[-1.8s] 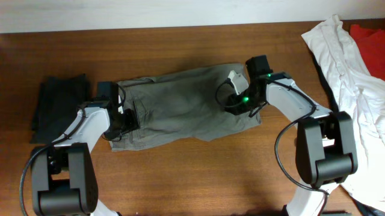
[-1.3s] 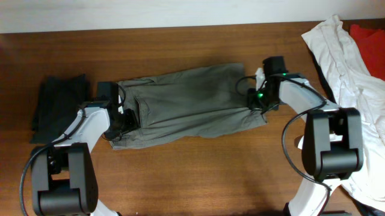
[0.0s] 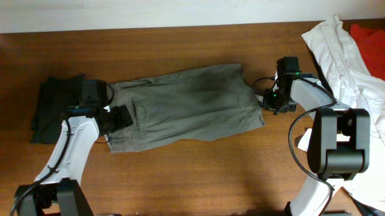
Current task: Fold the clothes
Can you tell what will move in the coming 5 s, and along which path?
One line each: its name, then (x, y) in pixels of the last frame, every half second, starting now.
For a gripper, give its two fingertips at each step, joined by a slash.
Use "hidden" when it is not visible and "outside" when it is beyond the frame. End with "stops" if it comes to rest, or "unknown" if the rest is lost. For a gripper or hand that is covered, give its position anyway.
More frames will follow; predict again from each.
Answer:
grey-green shorts: (185, 107) (185, 107) (186, 107) (170, 118) (160, 116) (160, 115) (161, 114) (165, 114) (174, 113) (186, 112) (189, 115)
robot's left gripper: (100, 131)/(127, 120) (107, 133)/(131, 122) (120, 126)/(121, 126) (100, 137)/(101, 137) (98, 125)/(100, 124) (110, 113)/(111, 112) (116, 106)/(118, 106) (118, 106)/(119, 106) (148, 102)/(150, 101) (180, 98)/(182, 98) (194, 107)/(209, 109)
robot's right gripper: (270, 108)/(274, 108) (270, 108)/(274, 109) (270, 108)/(274, 109) (273, 92)/(277, 93) (212, 97)/(215, 96) (173, 110)/(176, 109) (148, 123)/(151, 122) (145, 127)/(149, 126) (211, 98)/(215, 98) (217, 111)/(221, 111) (211, 113)/(215, 113)

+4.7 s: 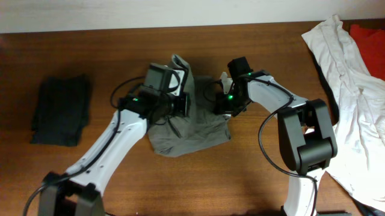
grey-green shorts: (189, 113) (189, 116) (191, 117) (192, 118) (195, 119) (206, 116) (207, 115) (202, 116) (188, 117) (174, 118) (100, 93)
robot's left gripper: (189, 102)/(191, 103) (193, 103)/(209, 105) (150, 86)/(169, 85) (154, 111)/(172, 109) (155, 134)/(170, 131) (149, 96)/(172, 95) (160, 86)/(182, 89) (173, 108)/(183, 109) (178, 113)/(178, 114) (138, 110)/(139, 110) (67, 90)/(68, 90)
robot's right gripper: (214, 112)/(218, 112) (214, 116)/(217, 116) (239, 85)/(244, 85) (206, 111)/(211, 111) (219, 130)/(224, 129) (234, 118)/(239, 117) (236, 117)/(241, 116) (237, 117)/(243, 115) (237, 118)/(242, 116) (250, 102)/(258, 101) (260, 104)/(269, 103)

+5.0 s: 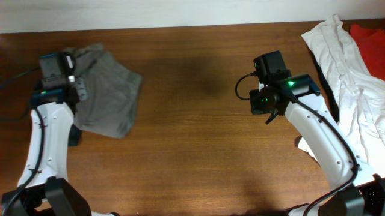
grey-green shorts: (100, 93) (68, 92) (61, 100) stops
robot's left gripper: (67, 90)/(68, 90) (27, 91)/(28, 90) (3, 105)/(35, 87) (86, 89)/(117, 84) (109, 134)/(140, 131) (92, 127)/(129, 127) (87, 159)/(125, 160) (92, 172)/(129, 173) stops
robot's right gripper: (260, 104)/(269, 103) (259, 105)/(269, 104) (258, 105)/(267, 104) (236, 99)/(265, 96) (251, 108)/(282, 108) (268, 131)/(302, 131) (267, 153)/(298, 154) (267, 155)/(298, 155) (279, 152)/(311, 157) (283, 133)/(316, 135) (272, 132)/(303, 131)

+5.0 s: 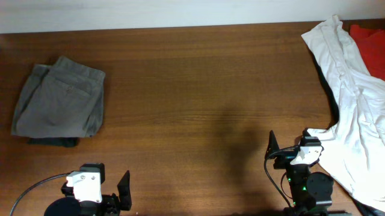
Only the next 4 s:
robot's left gripper: (92, 172)/(128, 173) (92, 172)/(128, 173) (92, 172)/(128, 173) (92, 172)/(128, 173) (92, 172)/(128, 173) (84, 168)/(122, 166) (90, 136)/(125, 134) (100, 138)/(133, 139) (100, 138)/(133, 139)

